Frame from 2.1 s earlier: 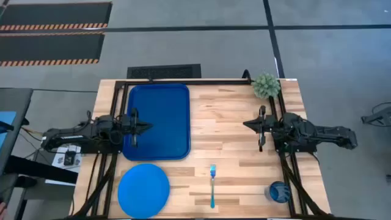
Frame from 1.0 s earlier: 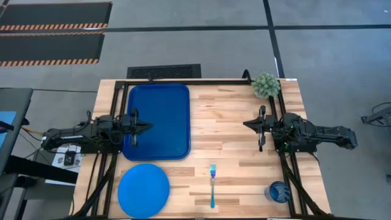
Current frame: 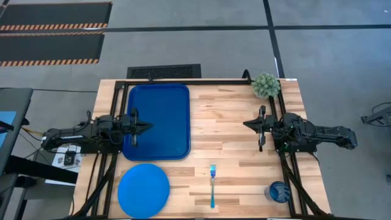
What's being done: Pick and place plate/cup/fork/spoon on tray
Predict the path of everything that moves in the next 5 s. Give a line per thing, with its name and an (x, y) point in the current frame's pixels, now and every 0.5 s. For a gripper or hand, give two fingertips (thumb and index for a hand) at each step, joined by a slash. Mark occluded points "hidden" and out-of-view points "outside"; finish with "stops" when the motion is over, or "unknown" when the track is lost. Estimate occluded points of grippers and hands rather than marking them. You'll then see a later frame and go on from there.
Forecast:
robot's left gripper: (153, 125)/(153, 125) (152, 120)/(152, 120) (157, 121)/(157, 121) (163, 118)/(163, 118) (179, 127)/(179, 128) (192, 122)/(193, 126) (187, 116)/(192, 121) (185, 117)/(191, 121) (187, 122)/(192, 125) (190, 125)/(191, 126) (195, 128)/(195, 128)

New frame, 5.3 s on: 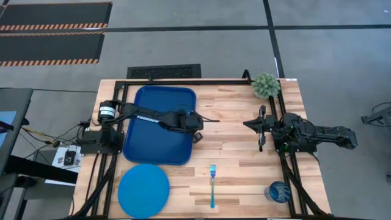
dark blue tray: (160, 125) (160, 124) (160, 124) (160, 124) (160, 124) (163, 125) (168, 127) (168, 127) (168, 127) (169, 127) (185, 114)
human hand: outside outside outside outside outside outside outside outside (156, 211)/(147, 197) (162, 206)/(152, 192) (160, 199)/(154, 185)
robot's left gripper: (195, 125)/(195, 126) (191, 122)/(196, 127) (191, 125)/(195, 130) (193, 126)/(194, 127) (188, 125)/(188, 125) (189, 150)/(189, 150) (196, 123)/(196, 123) (175, 87)/(175, 91) (178, 86)/(178, 92) (179, 90)/(179, 91) (182, 76)/(183, 76)

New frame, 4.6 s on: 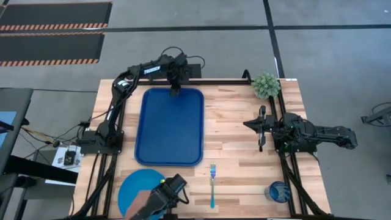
dark blue tray: (170, 126) (189, 111) (194, 107) (192, 109) (189, 114) (191, 123) (191, 122) (194, 126) (197, 130) (199, 132) (200, 133)
human hand: (162, 205)/(153, 191) (159, 197)/(154, 183) (157, 199)/(149, 185) outside outside outside outside outside outside outside outside
robot's left gripper: (179, 90)/(179, 91) (182, 73)/(182, 73) (179, 73)/(179, 73) (166, 77)/(166, 77) (157, 91)/(157, 91) (157, 101)/(158, 102) (155, 106)/(156, 106) (156, 110)/(157, 110) (161, 115)/(162, 115) (163, 118)/(166, 119) (162, 115)/(164, 117)

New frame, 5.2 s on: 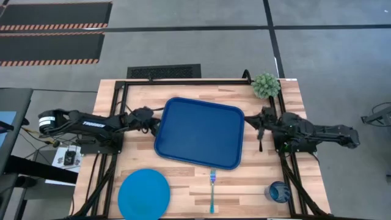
robot's left gripper: (161, 119)/(161, 120) (162, 121)/(163, 122) (158, 122)/(159, 123) (159, 126)/(159, 126) (160, 132)/(160, 132) (160, 133)/(160, 133) (156, 133)/(156, 133) (151, 128)/(151, 128) (157, 127)/(157, 127) stops
robot's right gripper: (244, 118)/(244, 118) (243, 132)/(246, 131) (241, 134)/(244, 134) (241, 130)/(243, 130) (242, 129)/(244, 128) (242, 130)/(243, 129) (238, 128)/(240, 127) (239, 127)/(241, 126) (247, 128)/(248, 128) (242, 142)/(243, 142) (257, 136)/(260, 135)

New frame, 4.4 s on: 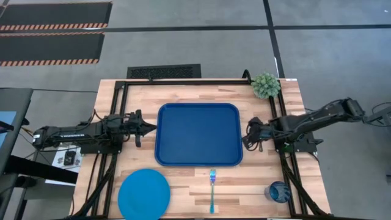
small metal spoon: (260, 136) (259, 136) (259, 136) (256, 135) (247, 134) (239, 132) (231, 133) stops
robot's right gripper: (245, 139)/(246, 139) (257, 138)/(259, 137) (258, 134)/(263, 133) (255, 135)/(257, 134) (251, 137)/(252, 137) (238, 129)/(238, 129) (231, 130)/(232, 130) stops

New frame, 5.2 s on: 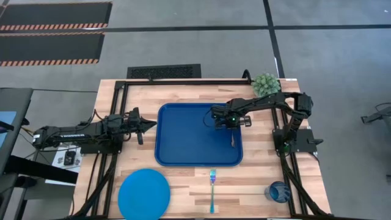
robot's right gripper: (231, 129)/(232, 129) (230, 129)/(231, 128) (230, 129)/(232, 129) (230, 129)/(233, 129) (233, 130)/(235, 129) (233, 130)/(235, 129) (233, 130)/(236, 129) (229, 125)/(231, 124) (216, 136)/(216, 136) (227, 165)/(228, 164) (261, 188)/(267, 187)

